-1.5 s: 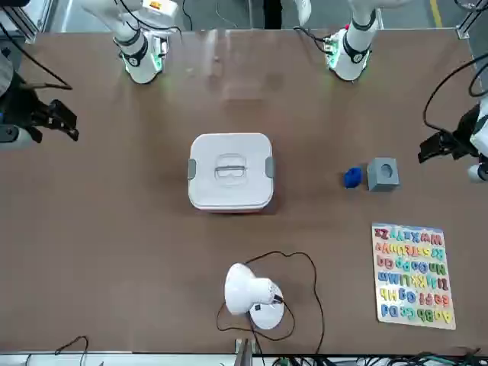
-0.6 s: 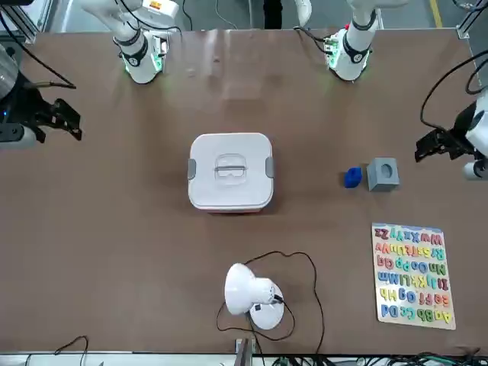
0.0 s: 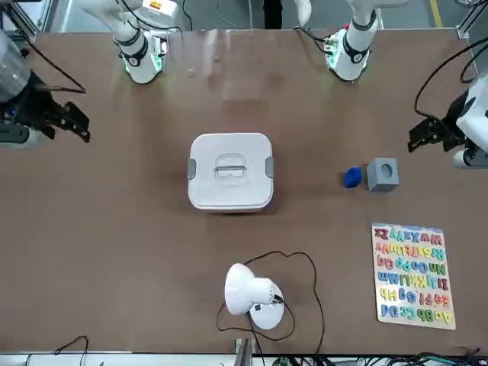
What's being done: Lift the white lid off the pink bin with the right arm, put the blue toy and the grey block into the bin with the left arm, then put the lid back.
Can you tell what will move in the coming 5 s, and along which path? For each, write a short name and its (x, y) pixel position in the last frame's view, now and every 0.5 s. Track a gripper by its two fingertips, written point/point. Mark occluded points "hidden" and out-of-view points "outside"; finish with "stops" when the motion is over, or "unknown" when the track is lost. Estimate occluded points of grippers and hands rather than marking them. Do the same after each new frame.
left gripper: (87, 142)/(89, 136) (146, 170)/(149, 166) (204, 198)/(210, 196) (218, 193)/(223, 191) (223, 191)/(228, 189) (221, 195)/(226, 194) (220, 198)/(225, 196) (221, 196)/(226, 194) (222, 194)/(227, 192) (224, 189)/(230, 187) (226, 183)/(232, 181)
right gripper: (410, 152)/(409, 143) (414, 154)/(412, 146) (417, 156)/(416, 148) (410, 164)/(409, 156) (405, 169)/(403, 161) (399, 173)/(397, 165) (398, 174)/(396, 166) stops

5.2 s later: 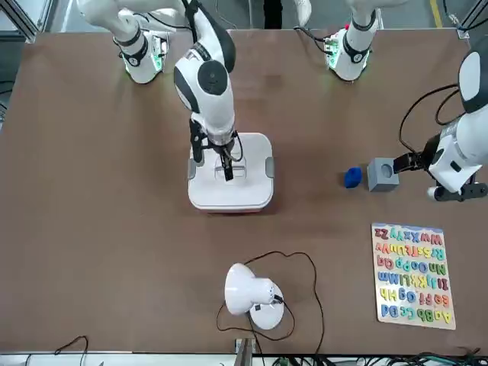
white lid: (230, 172) (230, 172) (230, 172) (230, 172) (230, 172) (230, 173) (221, 175) (186, 185) (154, 199) (140, 201) (131, 202)
left gripper: (227, 181)/(233, 179) (226, 183)/(232, 182) (226, 186)/(231, 185) (227, 186)/(231, 184) (229, 182)/(232, 180) (227, 180)/(231, 178) (215, 184)/(218, 182) (177, 196)/(181, 193) (146, 211)/(151, 207) (132, 214)/(137, 211) (122, 215)/(127, 212)
right gripper: (395, 173)/(393, 165) (395, 173)/(393, 165) (395, 173)/(393, 165) (391, 176)/(389, 167) (381, 181)/(379, 171) (371, 182)/(370, 172) (367, 179)/(365, 170) (353, 176)/(351, 167) (345, 173)/(343, 163) (346, 175)/(344, 165) (348, 177)/(346, 168)

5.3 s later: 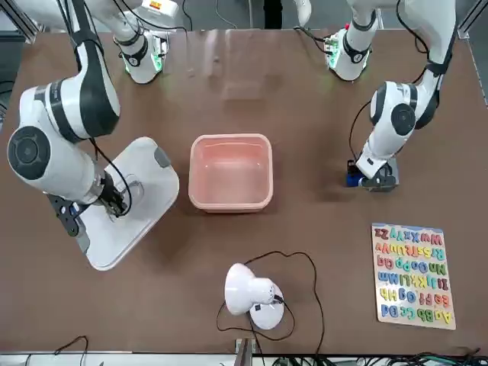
blue toy: (354, 177) (336, 171) (269, 159) (248, 166) (246, 170) (249, 172) stops
right gripper: (351, 178)/(349, 169) (332, 169)/(330, 159) (265, 158)/(262, 148) (244, 169)/(238, 159) (268, 174)/(262, 164) (302, 178)/(297, 169) (336, 181)/(332, 173) (369, 181)/(368, 169) (370, 180)/(370, 167) (366, 180)/(365, 167) (371, 181)/(369, 168)

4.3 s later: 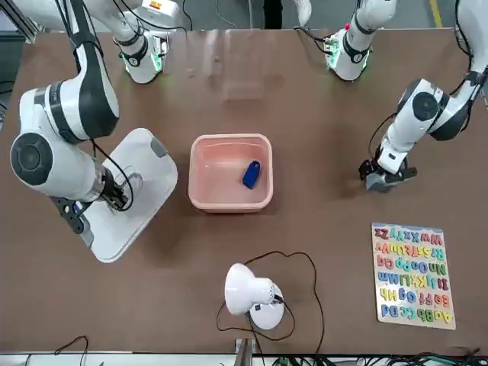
white lid: (127, 194) (127, 195) (127, 195) (127, 195) (127, 195) (127, 196) (129, 197) (138, 200) (153, 198) (181, 190) (207, 181)
grey block: (381, 175) (382, 176) (383, 177) (375, 176) (334, 170) (294, 164) (258, 162) (247, 178) (239, 189) (239, 189) hidden
left gripper: (119, 208)/(124, 204) (119, 208)/(124, 205) (119, 209)/(124, 205) (119, 209)/(124, 205) (119, 209)/(124, 205) (119, 209)/(124, 206) (121, 210)/(125, 206) (127, 213)/(131, 208) (141, 213)/(145, 208) (171, 207)/(175, 203) (198, 197)/(202, 194)
right gripper: (364, 180)/(363, 167) (369, 180)/(367, 168) (374, 181)/(372, 168) (369, 180)/(366, 167) (327, 174)/(323, 162) (285, 167)/(279, 157) (250, 164)/(243, 155) (243, 174)/(235, 167) (257, 184)/(249, 179) (302, 189)/(297, 183) (351, 174)/(347, 165)

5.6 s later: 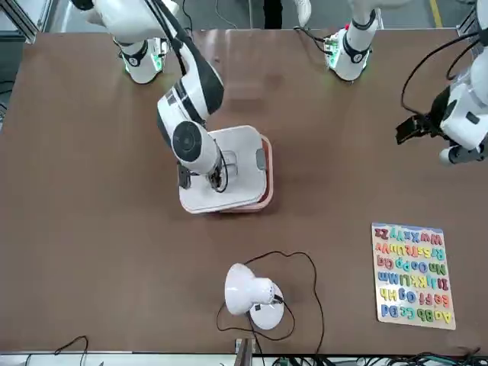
white lid: (221, 169) (226, 169) (226, 173) stops
left gripper: (214, 187)/(218, 183) (221, 188)/(225, 185) (219, 193)/(223, 190) (222, 194)/(226, 191) (222, 193)/(226, 190) (223, 192)/(226, 189) (222, 192)/(226, 189) (218, 195)/(224, 193) (206, 202)/(211, 199) (169, 222)/(174, 217) (97, 217)/(98, 208)
right gripper: (399, 144)/(396, 135) (413, 132)/(412, 124) (401, 130)/(400, 122) (399, 144)/(398, 135) (401, 142)/(400, 133) (401, 141)/(400, 133) (403, 141)/(401, 134) (406, 142)/(404, 134) (405, 142)/(403, 134) (406, 144)/(404, 135) (407, 145)/(405, 137)

